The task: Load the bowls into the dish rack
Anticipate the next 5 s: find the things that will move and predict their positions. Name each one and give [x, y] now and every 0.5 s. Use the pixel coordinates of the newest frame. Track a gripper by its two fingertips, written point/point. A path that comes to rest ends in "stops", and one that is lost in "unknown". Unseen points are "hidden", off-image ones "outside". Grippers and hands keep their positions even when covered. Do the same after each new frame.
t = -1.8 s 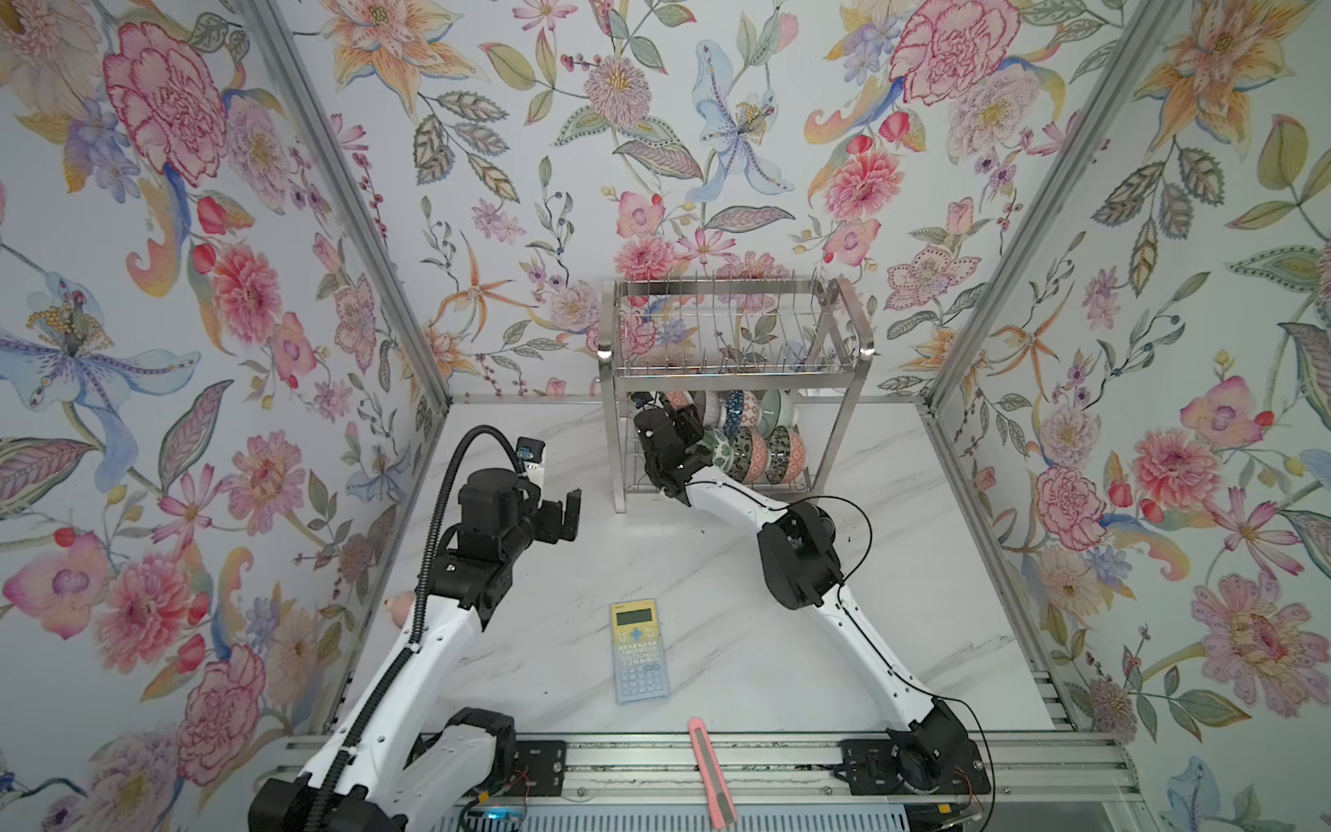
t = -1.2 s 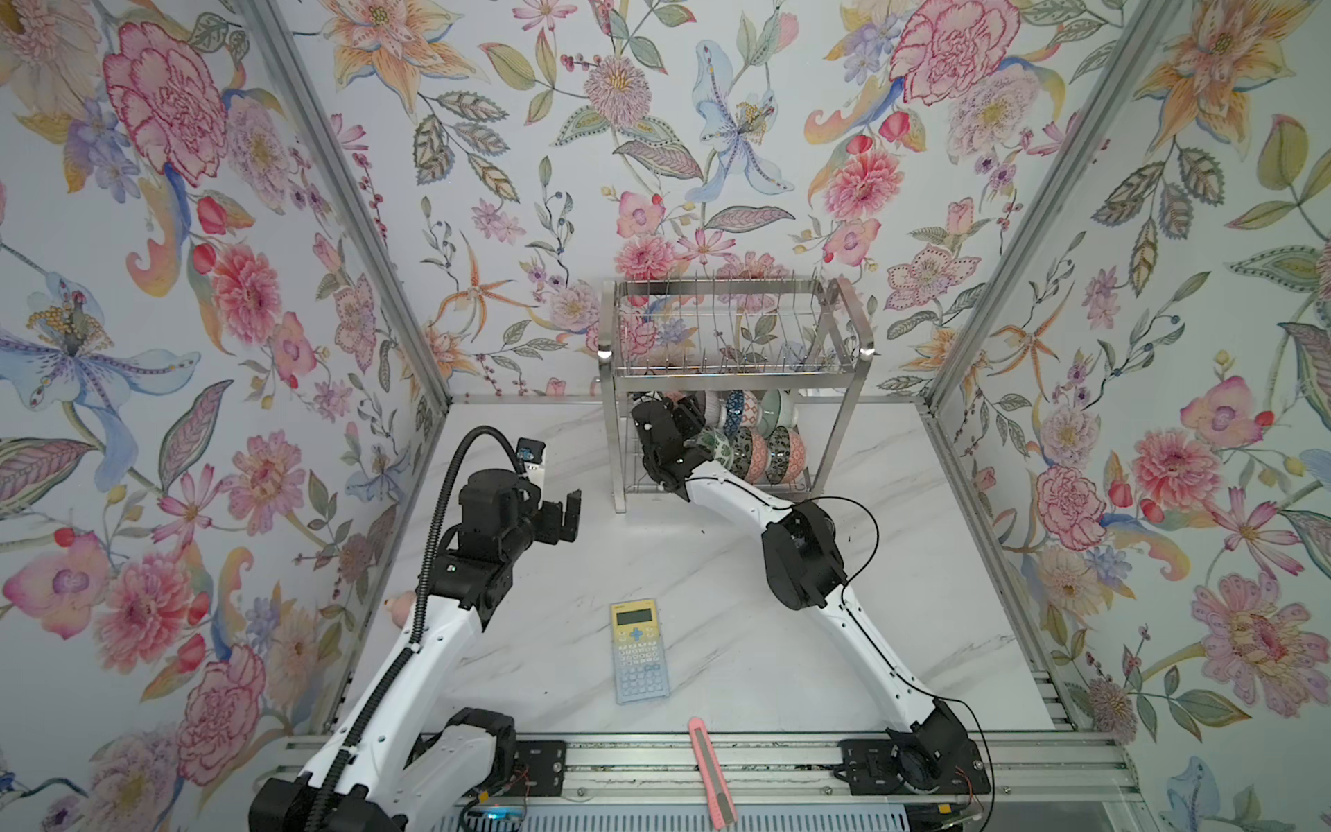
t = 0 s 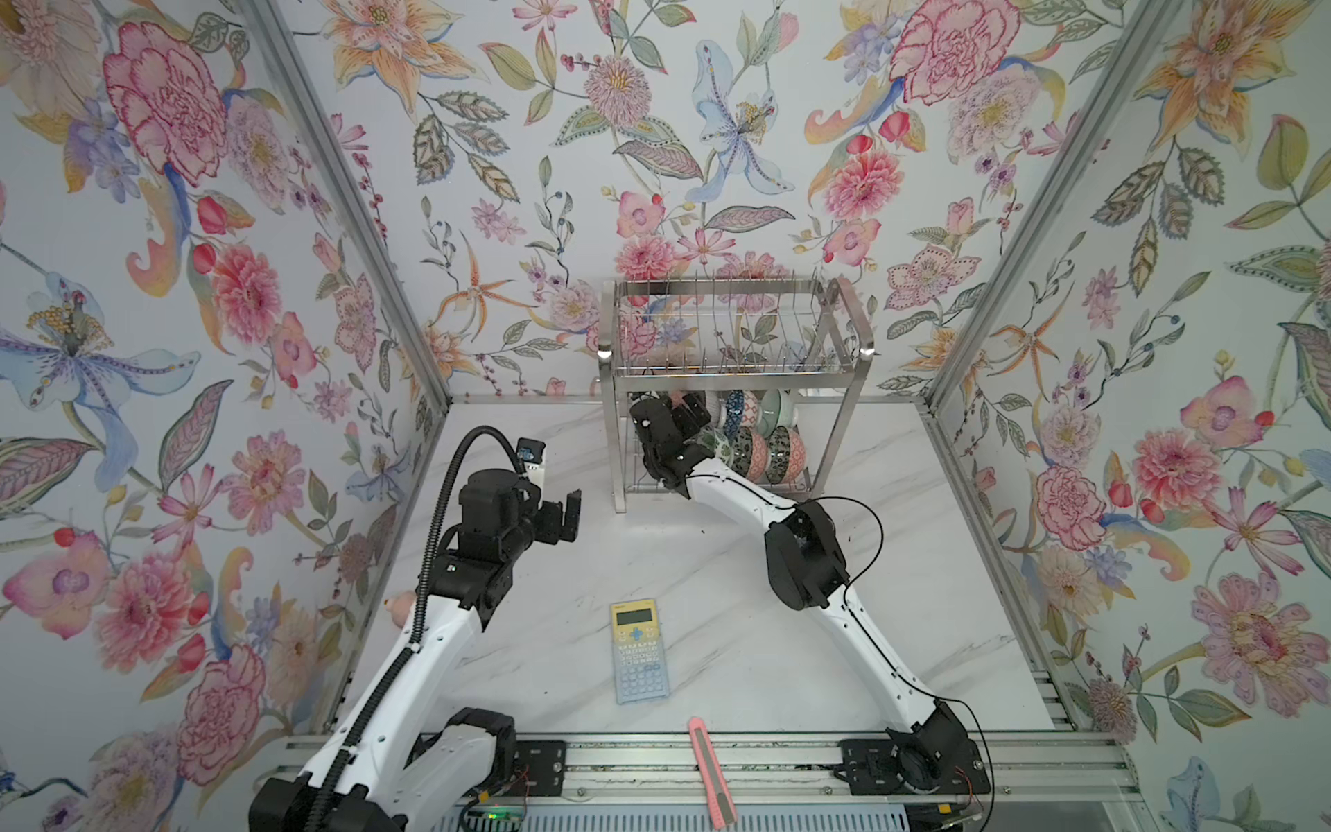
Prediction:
robot's left gripper: [522, 482]/[578, 494] [522, 482]/[579, 494] [521, 482]/[578, 494] [522, 482]/[579, 494] [541, 482]/[596, 500] [611, 480]/[664, 509] [691, 513]/[739, 536] [746, 514]/[792, 534] [759, 514]/[804, 533] [766, 517]/[804, 533] [778, 521]/[799, 530]
robot's right gripper: [662, 416]/[696, 393] [662, 414]/[698, 390] [666, 439]/[707, 412] [703, 457]/[752, 428] [777, 505]/[832, 478] [807, 517]/[866, 496] [836, 502]/[901, 485] [858, 496]/[927, 485] stops

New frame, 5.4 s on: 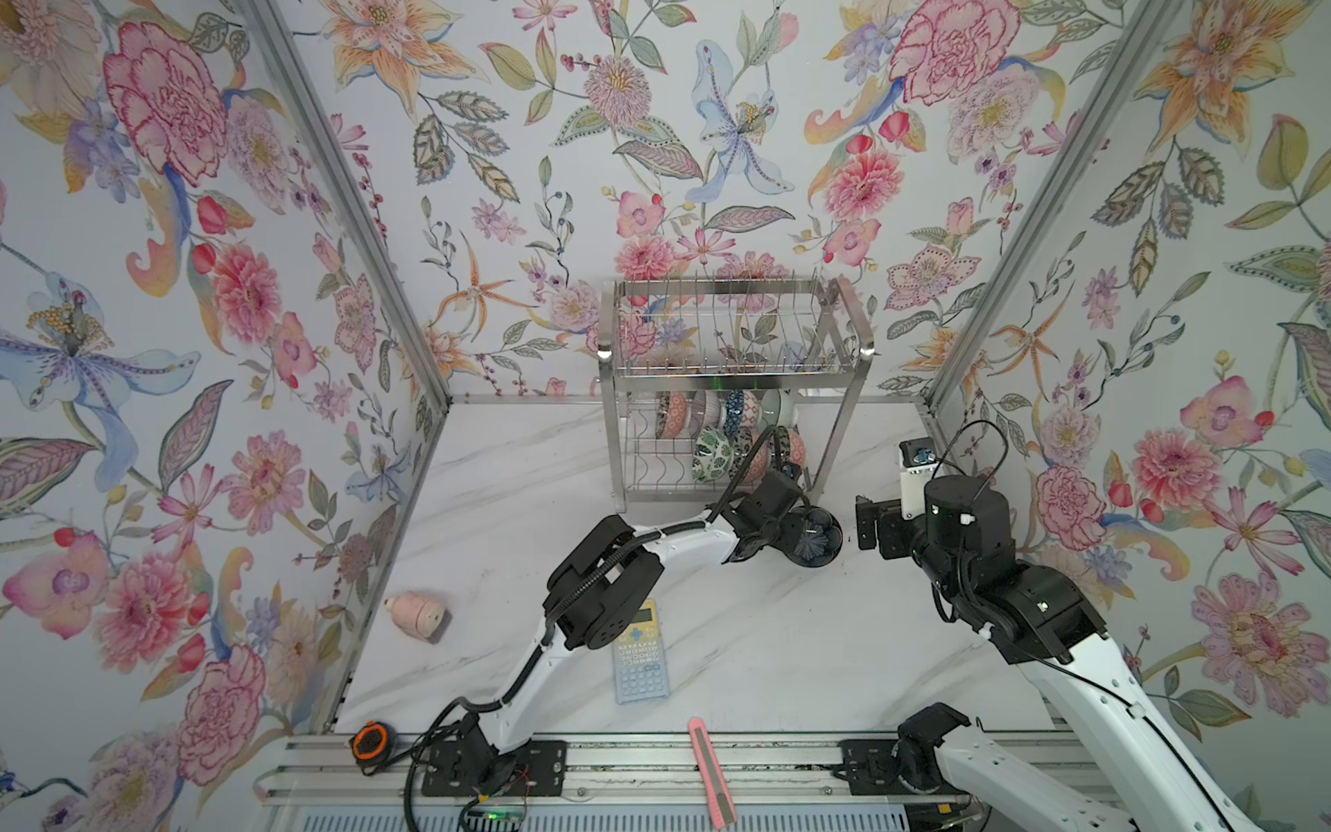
dark blue patterned bowl: [809, 537] [778, 545] [737, 549] [699, 516] [691, 514] [691, 509] [691, 506] [693, 510] [699, 510] [702, 498] [697, 488]
robot's left gripper: [788, 523]/[793, 525] [771, 535]/[775, 537] [711, 531]/[715, 533] [668, 502]/[673, 503] [661, 500]/[665, 501] [661, 499]/[665, 500] [664, 489]/[668, 489] [664, 497]/[669, 498] [600, 479]/[654, 490] [505, 487]/[565, 496] [509, 492]/[567, 501]
robot's right gripper: [859, 500]/[928, 488] [858, 500]/[927, 488] [821, 503]/[884, 489] [738, 498]/[792, 485] [704, 500]/[755, 490] [694, 500]/[740, 496] [695, 508]/[726, 510] [705, 508]/[710, 508] [719, 513]/[725, 513] [721, 493]/[727, 492] [719, 480]/[725, 479]

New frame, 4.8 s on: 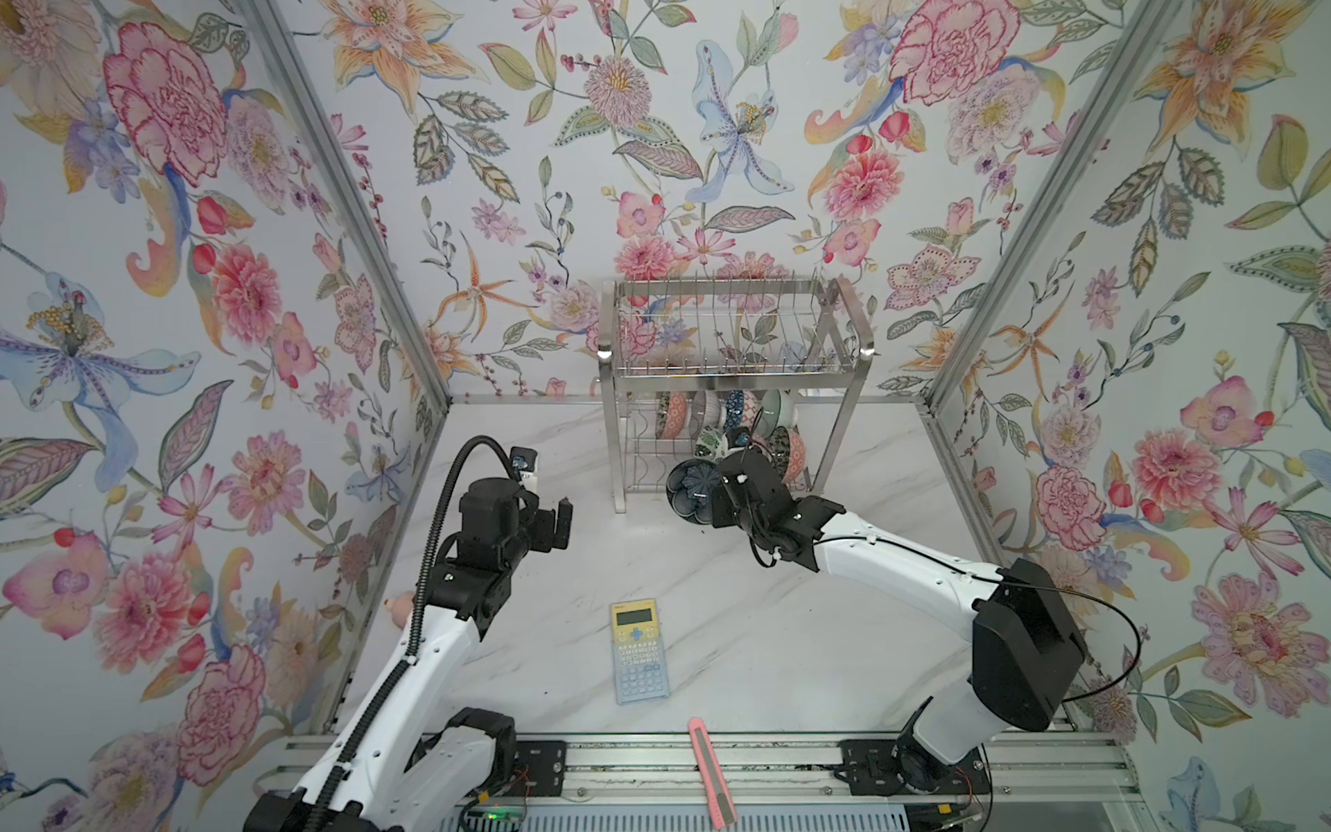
dark blue patterned bowl: [699, 491] [693, 483] [681, 468] hidden hidden hidden hidden hidden hidden hidden hidden
robot's right gripper: [720, 486]/[726, 486] [719, 477]/[725, 476] [710, 462]/[716, 460] [701, 447]/[706, 445] [696, 442]/[701, 439] [695, 441]/[699, 438] [694, 438]/[698, 436] [692, 438]/[696, 436] [687, 442]/[697, 436] stops

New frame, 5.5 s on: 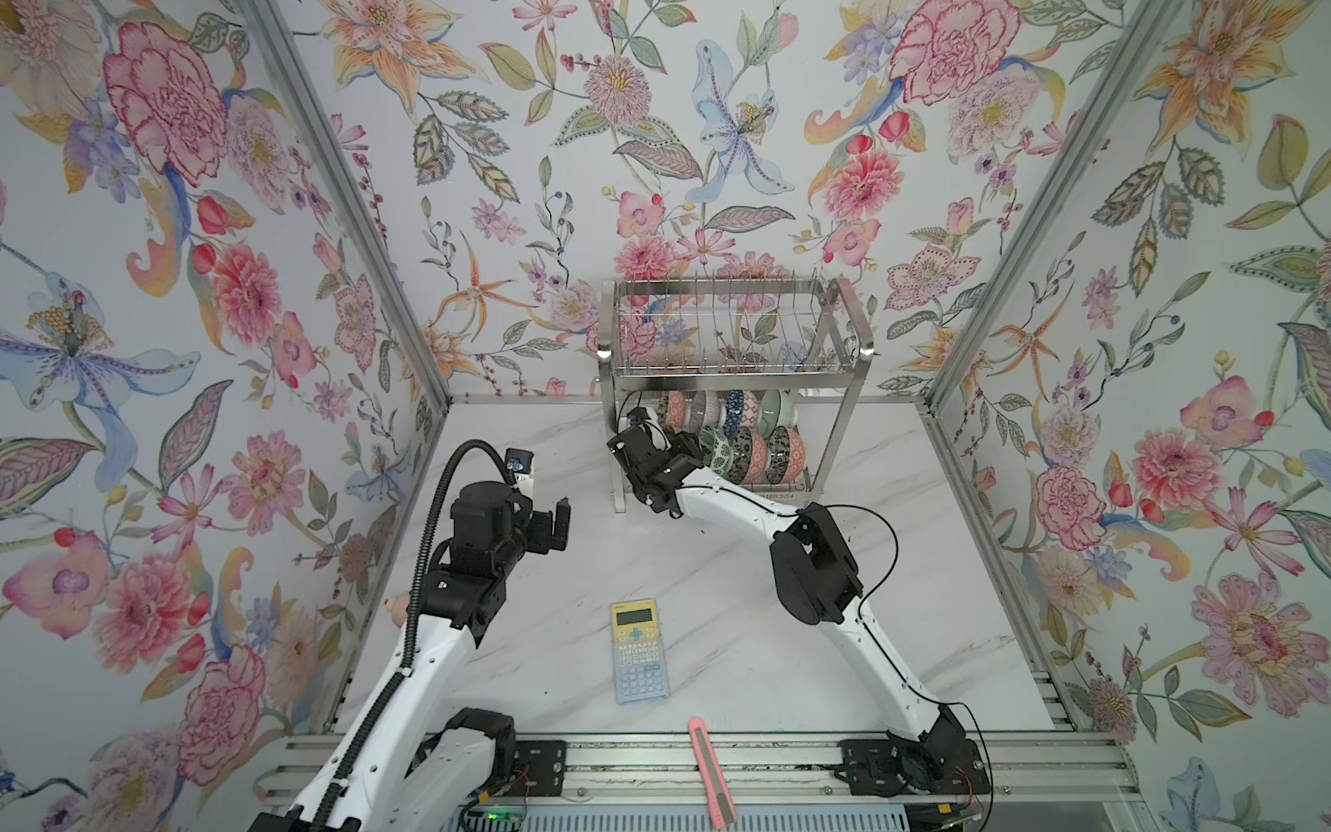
robot's left gripper: [506, 492]/[565, 502] [506, 492]/[565, 502] [506, 492]/[565, 502] [505, 492]/[564, 502] [505, 493]/[564, 502] [505, 494]/[564, 504] [507, 495]/[565, 506] [485, 504]/[546, 510] [484, 532]/[539, 532] [477, 511]/[531, 509] [477, 508]/[532, 505]
robot's right gripper: [676, 448]/[694, 436] [661, 450]/[698, 426] [653, 447]/[694, 423] [655, 444]/[699, 422] [653, 448]/[698, 426] [658, 456]/[706, 433] [749, 492]/[803, 472] [842, 521]/[901, 520] [856, 518]/[913, 524] stops

